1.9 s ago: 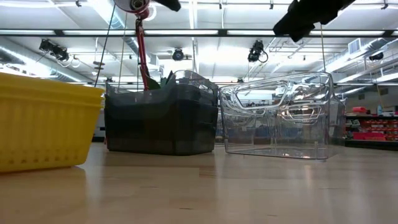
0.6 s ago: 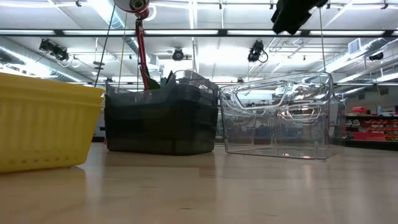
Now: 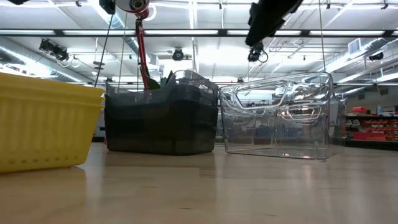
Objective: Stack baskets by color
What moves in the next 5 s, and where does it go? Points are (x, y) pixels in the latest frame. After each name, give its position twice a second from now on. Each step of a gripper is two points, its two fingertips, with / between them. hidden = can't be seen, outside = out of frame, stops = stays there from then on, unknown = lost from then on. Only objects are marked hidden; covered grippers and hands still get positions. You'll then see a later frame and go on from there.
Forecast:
clear plastic basket: (277, 116) (277, 116) (274, 116) (271, 116) (269, 116) (274, 88) (280, 60) (285, 46) (288, 50) (307, 74) (305, 87)
robot's right gripper: (251, 43)/(248, 48) (248, 84)/(250, 89) (251, 92)/(254, 97) (249, 108)/(251, 110) (251, 108)/(251, 108) (254, 52)/(254, 52) (267, 30)/(267, 30) (267, 18)/(267, 18) (278, 36)/(278, 36) (298, 65)/(298, 65) (294, 85)/(294, 85)

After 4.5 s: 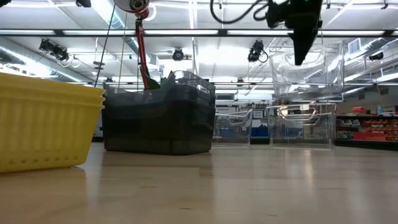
clear plastic basket: (307, 74) (305, 87) (304, 101) (302, 112) stops
robot's right gripper: (298, 65)/(298, 65) (294, 85)/(294, 85) (290, 86)/(290, 86) (285, 80)/(288, 82) (263, 49)/(267, 54) (241, 72)/(243, 74) (227, 100)/(229, 100) (238, 98)/(240, 98) (237, 103)/(242, 103) (237, 116)/(241, 116) (241, 118)/(241, 118)

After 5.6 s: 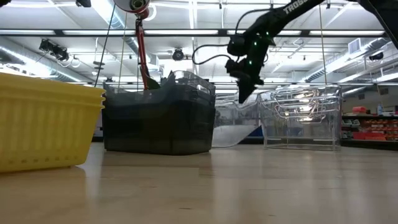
clear plastic basket: (300, 114) (300, 114) (300, 114) (300, 114) (300, 114) (302, 113) (304, 111) (307, 109) (300, 108) (294, 108) (294, 107)
clear plastic basket: (302, 124) (302, 124) (302, 124) (302, 124) (302, 124) (303, 123) (305, 122) (307, 121) (301, 120) (294, 120) (295, 120)
clear plastic basket: (229, 120) (228, 96) (226, 72) (250, 48) (275, 40) (299, 70) (303, 82) (307, 95) (300, 94) (293, 93) (294, 93)
robot's right gripper: (239, 100)/(239, 100) (239, 69)/(239, 69) (244, 47)/(244, 47) (267, 23)/(267, 23) (290, 13)/(290, 14) (308, 53)/(308, 53) (318, 87)/(318, 87) (322, 104)/(322, 104) (307, 81)/(309, 81) (313, 97)/(315, 97) (316, 100)/(320, 99)

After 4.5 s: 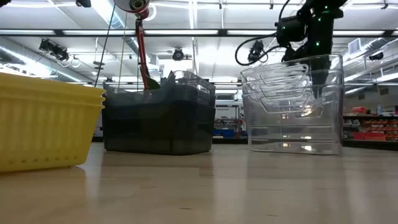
clear plastic basket: (294, 108) (294, 107) (295, 107) (296, 106) (302, 106) (301, 104) stops
clear plastic basket: (294, 120) (295, 120) (296, 120) (297, 119) (302, 120) (301, 119) stops
clear plastic basket: (293, 93) (294, 93) (294, 92) (295, 91) (301, 93) (300, 89) (298, 85) stops
robot's left gripper: outside outside outside outside outside outside outside outside outside (156, 9)/(156, 9) (125, 23)/(125, 23)
robot's right gripper: (313, 97)/(315, 97) (316, 100)/(320, 99) (312, 89)/(316, 91) (315, 88)/(318, 88) (308, 84)/(310, 85) (316, 100)/(318, 100) (307, 91)/(307, 94) (306, 84)/(306, 87) (294, 57)/(296, 64) (286, 20)/(286, 34) (293, 23)/(291, 35)

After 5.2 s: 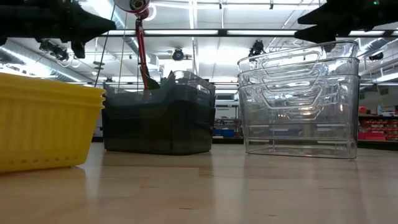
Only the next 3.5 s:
robot's left gripper: (116, 23)/(116, 23) (105, 27)/(105, 27) (102, 33)/(102, 33) (99, 32)/(99, 31) stops
robot's right gripper: (297, 22)/(293, 35) (313, 28)/(307, 42) (309, 41)/(303, 52) (309, 35)/(303, 49) stops

